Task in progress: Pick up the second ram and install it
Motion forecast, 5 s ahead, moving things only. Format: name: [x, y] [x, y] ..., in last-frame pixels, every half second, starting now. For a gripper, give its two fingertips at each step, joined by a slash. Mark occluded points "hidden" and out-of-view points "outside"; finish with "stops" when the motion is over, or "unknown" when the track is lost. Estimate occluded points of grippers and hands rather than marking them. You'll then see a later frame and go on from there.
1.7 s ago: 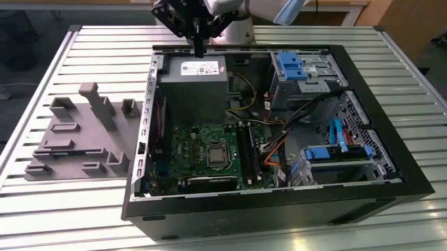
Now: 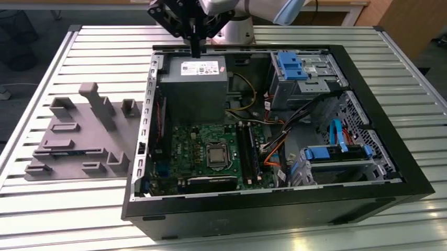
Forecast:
gripper: [197, 60]/[196, 60] [195, 60]/[195, 60] [194, 60]/[193, 60] [192, 60]/[192, 60] [190, 60]/[190, 60] [188, 60]/[188, 60] [186, 60]/[186, 60] [183, 61]/[183, 61] [181, 61]/[180, 61] [178, 61]/[177, 61] [175, 62]/[175, 62]

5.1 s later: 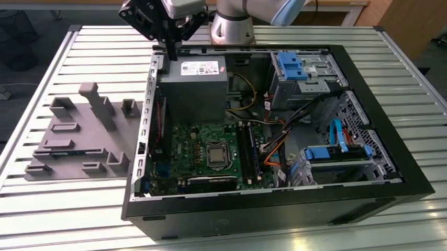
gripper: [174, 63]/[174, 63] [172, 63]/[171, 63] [169, 63]/[169, 63] [166, 64]/[166, 64] [163, 64]/[163, 64] [163, 64]/[162, 64] [162, 64]/[161, 64] [160, 64]/[159, 64] [158, 65]/[158, 65] [156, 65]/[156, 65] [154, 65]/[154, 65]

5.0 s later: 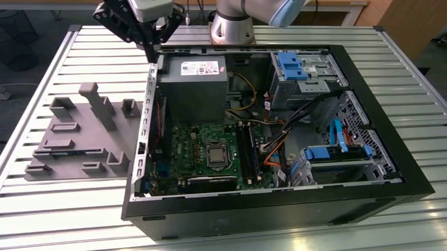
gripper: [154, 65]/[154, 65] [152, 66]/[152, 66] [151, 66]/[150, 66] [150, 66]/[150, 66] [149, 66]/[149, 66] [148, 66]/[147, 66] [146, 66]/[145, 66] [144, 66]/[143, 66] [142, 66]/[142, 66] stops

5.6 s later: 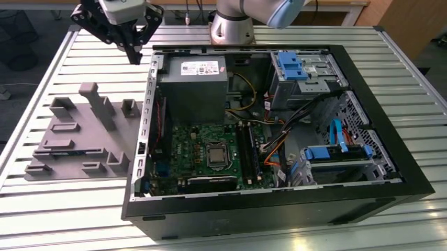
gripper: [137, 67]/[137, 67] [135, 67]/[135, 67] [134, 68]/[133, 68] [132, 68]/[132, 68] [130, 68]/[130, 68] [128, 69]/[128, 69] [126, 69]/[126, 69] [123, 69]/[123, 69] [118, 71]/[118, 71] [112, 72]/[111, 72] [106, 74]/[105, 74]

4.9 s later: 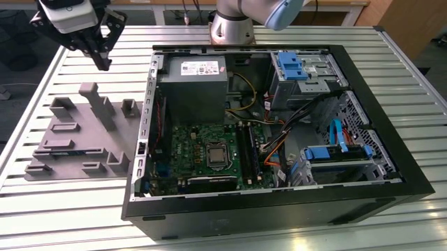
gripper: [107, 73]/[106, 73] [101, 76]/[101, 76] [96, 79]/[96, 79] [89, 81]/[89, 81] [82, 82]/[81, 82] [73, 83]/[72, 83] [65, 85]/[65, 85] [58, 87]/[57, 87] [52, 89]/[52, 89] [46, 90]/[45, 90] [39, 91]/[39, 91]

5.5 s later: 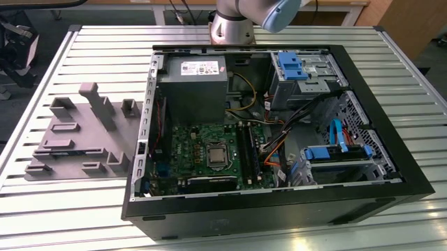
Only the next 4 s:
gripper: [32, 92]/[31, 92] [28, 92]/[27, 92] [26, 92]/[26, 92] [26, 92]/[26, 92] [26, 92]/[26, 92] [25, 92]/[25, 92] stops

